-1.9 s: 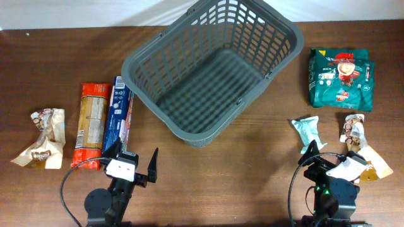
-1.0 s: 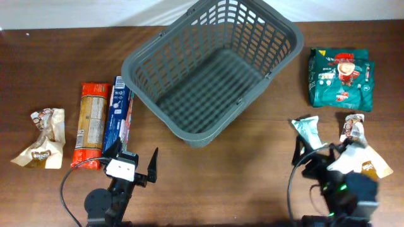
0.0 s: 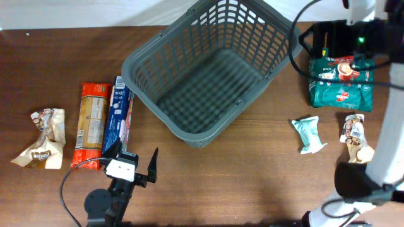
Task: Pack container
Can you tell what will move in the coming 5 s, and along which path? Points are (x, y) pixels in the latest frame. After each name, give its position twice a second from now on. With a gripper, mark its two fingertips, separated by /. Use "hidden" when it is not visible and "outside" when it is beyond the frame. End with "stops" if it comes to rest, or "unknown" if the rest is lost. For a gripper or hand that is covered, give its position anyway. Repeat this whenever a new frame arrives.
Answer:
grey plastic basket: (212, 71) (212, 71) (212, 71) (212, 71) (211, 70) (206, 65) (204, 57) (203, 51) (200, 48) (204, 46) (206, 46)
robot's right gripper: (300, 39)/(335, 34) (282, 17)/outside (269, 24)/(298, 10) (270, 27)/(293, 17) (277, 34)/(287, 30) (278, 36)/(283, 34) (278, 44)/(282, 45) (277, 56)/(281, 57) (270, 58)/(274, 60) (273, 60)/(282, 65) (272, 45)/(293, 52)

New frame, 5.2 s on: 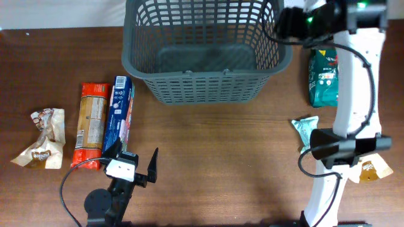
green coffee bag: (342, 79) (342, 79) (342, 79) (340, 78) (332, 74) (346, 57) (364, 30) (358, 6) (305, 16) (245, 32) (237, 49)
robot's right gripper: (277, 25)/(302, 29) (377, 8)/outside (355, 62)/(383, 73) (343, 78)/(370, 86) (343, 83)/(343, 83) (355, 56)/(355, 56) (387, 18)/(387, 18) outside outside (255, 10)/(255, 10) (244, 34)/(248, 35)

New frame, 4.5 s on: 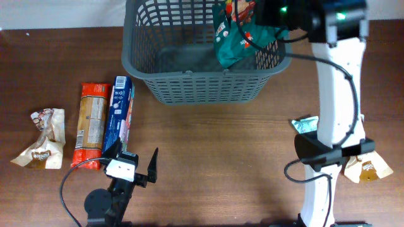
green coffee bag: (245, 32) (237, 49) (229, 59) stops
beige and brown pouch: (362, 149) (362, 149) (362, 149) (362, 149) (362, 149) (359, 148) (353, 144) (367, 40) (251, 9) (190, 31) (181, 52)
robot's right gripper: (255, 10)/(255, 10) (244, 34)/(248, 35) (246, 4)/(263, 5) (392, 5)/outside (351, 109)/(375, 115) (348, 144)/(371, 150) (353, 139)/(354, 139) (369, 20)/(369, 20) outside (186, 25)/(186, 25) (171, 41)/(184, 42)

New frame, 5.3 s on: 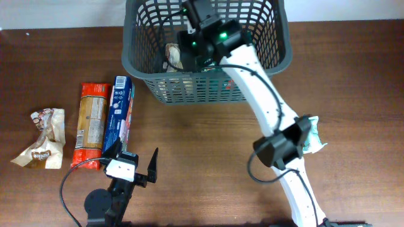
small teal packet: (309, 134) (309, 134) (309, 134) (309, 134) (309, 134) (312, 128) (313, 59) (261, 18) (191, 35) (186, 57) (183, 55)
robot's right gripper: (183, 42)/(198, 40) outside (335, 79)/(363, 84) (311, 123)/(340, 119) (300, 134)/(323, 130) (307, 127)/(309, 126) (328, 36)/(329, 36) outside (189, 28)/(190, 28) (178, 37)/(196, 35) outside

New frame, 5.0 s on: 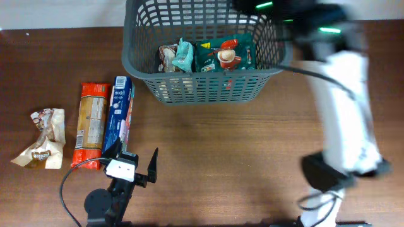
blue tissue multipack: (119, 117) (119, 117) (119, 117) (119, 117) (119, 117) (116, 117) (106, 93) hidden (205, 11) (206, 26) (204, 33)
robot's left gripper: (123, 139)/(156, 148) (125, 139)/(157, 148) (114, 153)/(146, 150) (99, 109)/(135, 111) (96, 120)/(127, 121) (110, 124)/(124, 125) (105, 98)/(109, 99) (69, 15)/(75, 19) (184, 1)/(185, 7) (198, 20)/(198, 24) (190, 6)/(199, 35)
robot's right gripper: outside outside (369, 44)/(394, 70) stops

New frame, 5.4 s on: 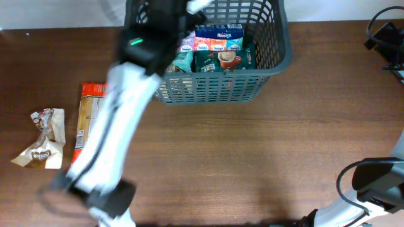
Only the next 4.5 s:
orange spaghetti pack: (91, 126) (91, 126) (91, 126) (91, 126) (88, 124) (70, 83) (98, 22) (153, 32) (201, 56) (201, 58)
robot's left gripper: outside/(187, 2) (38, 62)/(88, 66) (70, 104)/(102, 99) (85, 119)/(111, 119) (93, 119)/(94, 119) (78, 89)/(79, 89) outside (211, 13)/(211, 15) (207, 48)/(208, 51) outside/(193, 30)

